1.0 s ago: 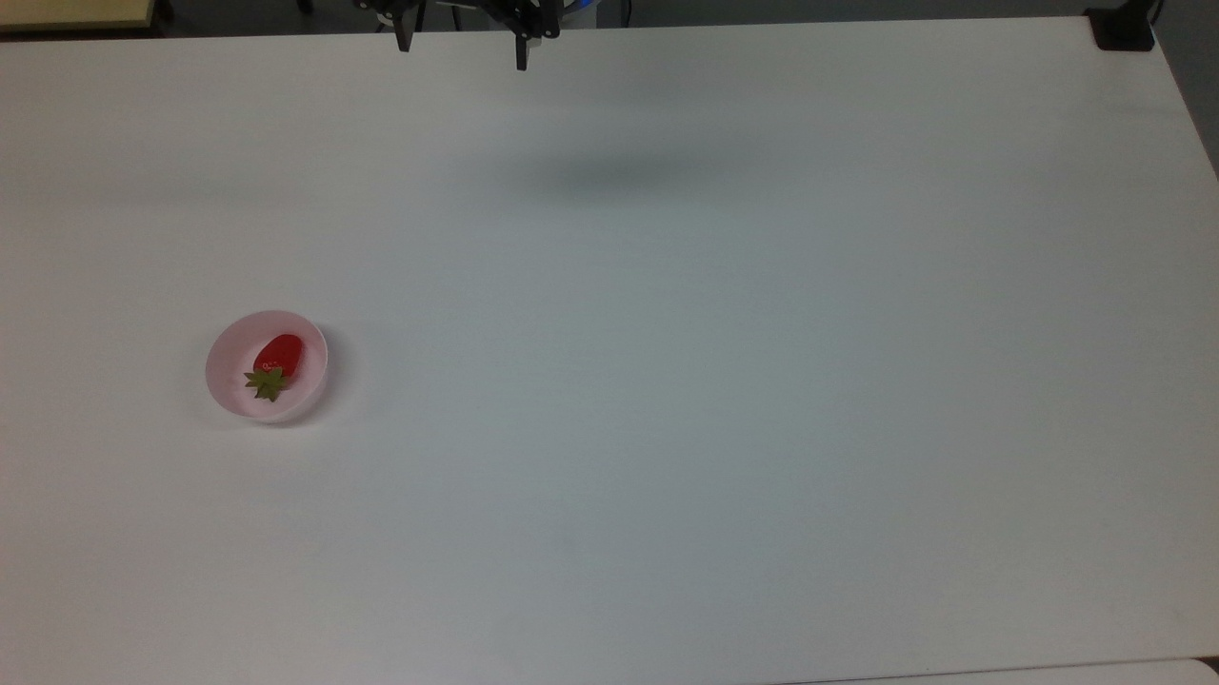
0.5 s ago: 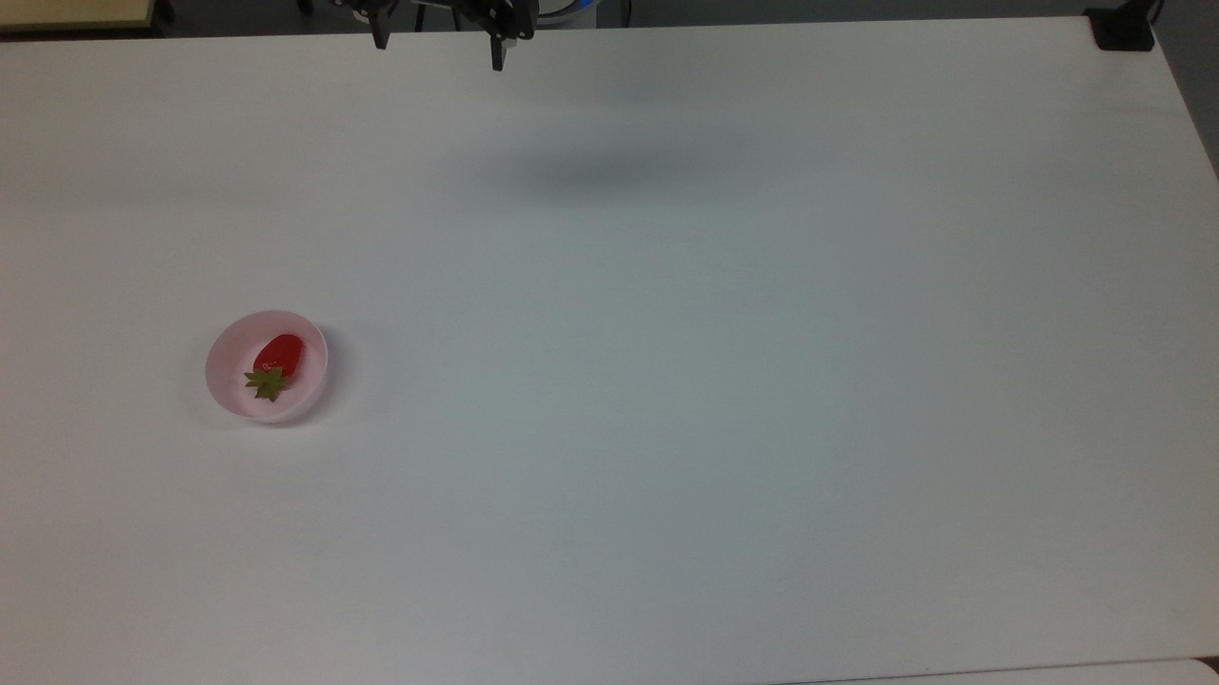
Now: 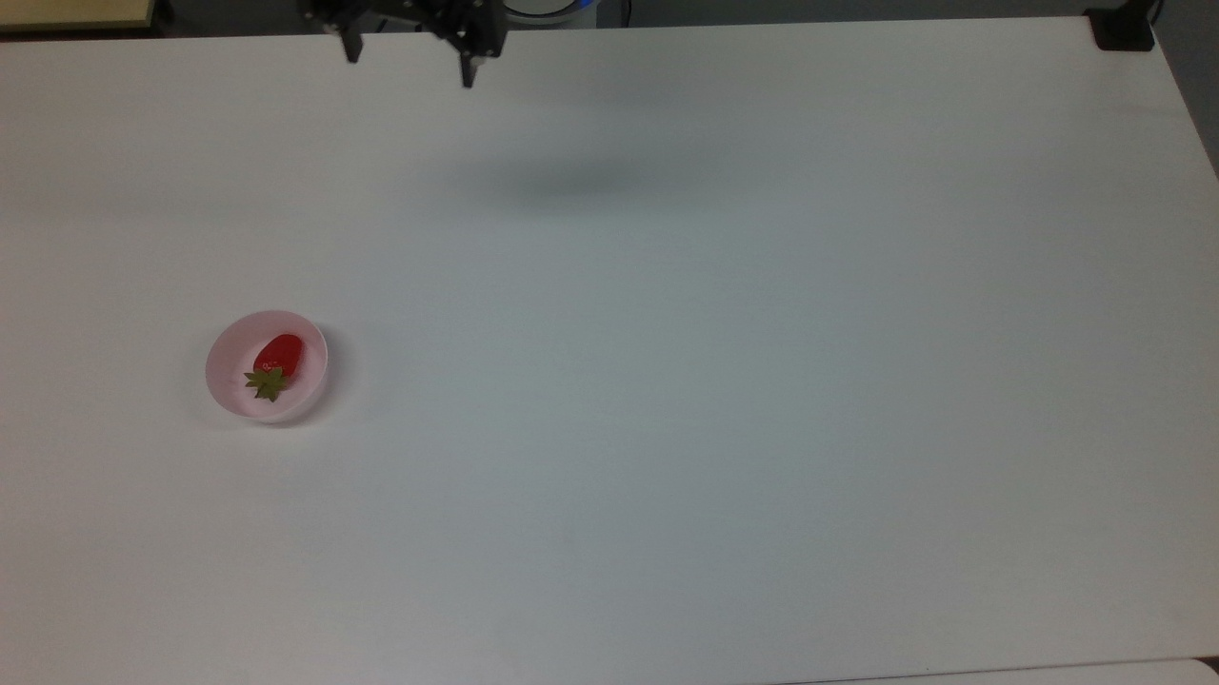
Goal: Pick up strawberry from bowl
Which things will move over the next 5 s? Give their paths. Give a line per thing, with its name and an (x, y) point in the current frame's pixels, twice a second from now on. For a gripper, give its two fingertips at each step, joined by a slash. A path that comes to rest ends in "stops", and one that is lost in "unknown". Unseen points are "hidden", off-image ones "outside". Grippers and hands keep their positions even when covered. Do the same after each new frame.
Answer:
red toy strawberry: (274, 365) (274, 365) (274, 365) (274, 365) (271, 367) (263, 370) (224, 338) (158, 294) (152, 283) (177, 290) (181, 284)
gripper: (355, 61)/(458, 82) (269, 186)/(362, 215) (234, 292)/(293, 316) (242, 340)/(293, 362) (255, 368)/(305, 389) (255, 378)/(290, 393) (220, 343)/(258, 360) (139, 300)/(181, 309) (117, 282)/(164, 290) (173, 257)/(264, 271) (354, 137)/(456, 156)

